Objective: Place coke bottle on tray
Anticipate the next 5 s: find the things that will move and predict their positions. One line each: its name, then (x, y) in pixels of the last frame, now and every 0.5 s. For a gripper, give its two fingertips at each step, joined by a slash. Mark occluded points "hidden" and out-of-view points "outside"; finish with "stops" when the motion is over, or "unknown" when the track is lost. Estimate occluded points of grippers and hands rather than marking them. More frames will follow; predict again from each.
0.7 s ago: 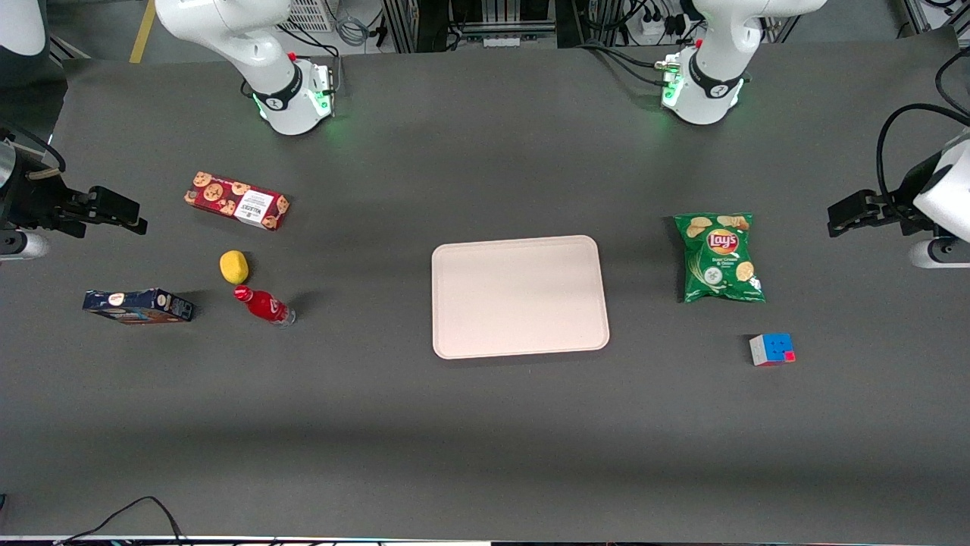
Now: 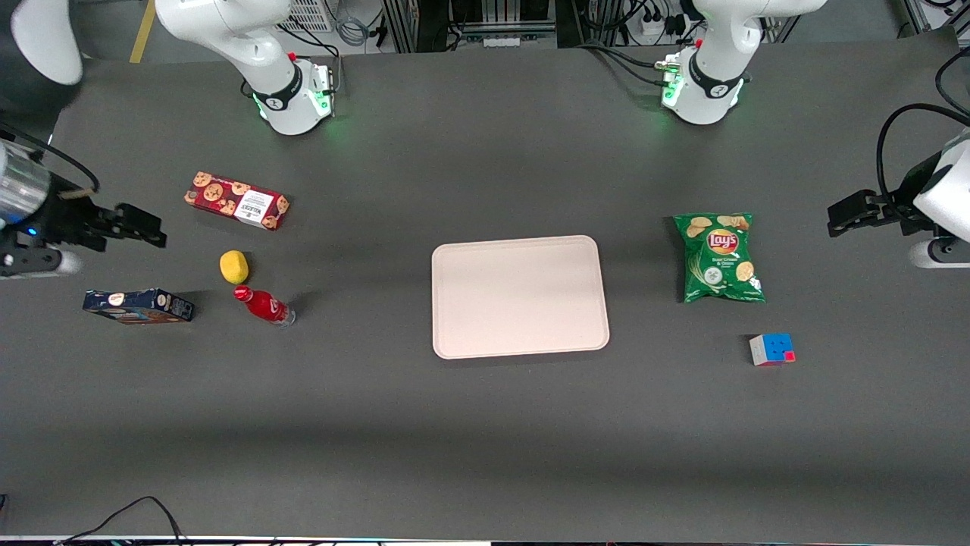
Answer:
red coke bottle: (265, 306) (265, 306) (265, 306) (265, 306) (265, 307) (258, 302) (236, 276) (243, 246) (307, 239) (431, 267) (440, 283)
gripper: (108, 247)/(163, 243) (173, 292)/(221, 288) (215, 304)/(260, 299) (223, 304)/(266, 299) (231, 303)/(264, 299) (241, 303)/(257, 301) (220, 279)/(237, 277) (183, 224)/(204, 220) (285, 209)/(307, 206) (412, 255)/(431, 256) (440, 292)/(457, 293)

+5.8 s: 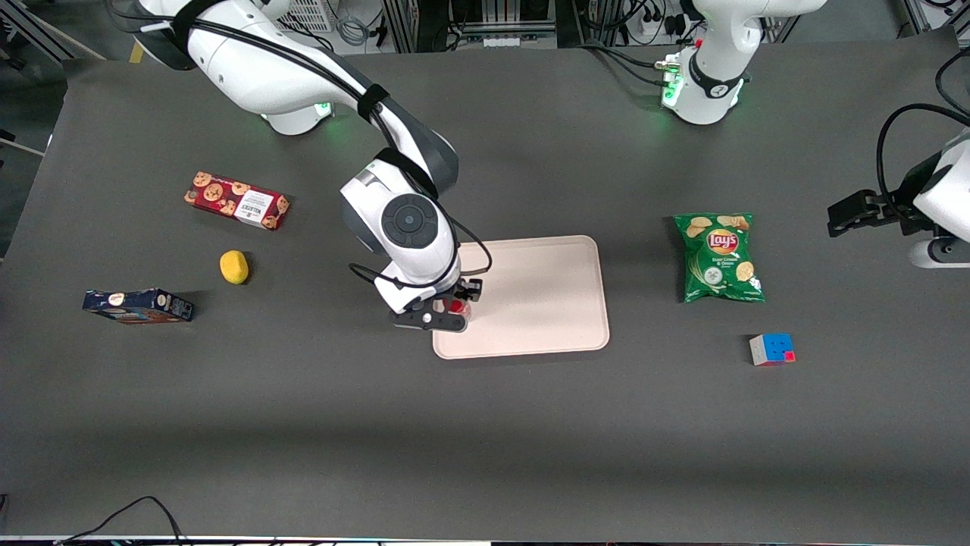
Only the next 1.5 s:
gripper: (436, 297)/(466, 300) (377, 291)/(428, 297) (218, 269)/(274, 267) (102, 215)/(159, 211)

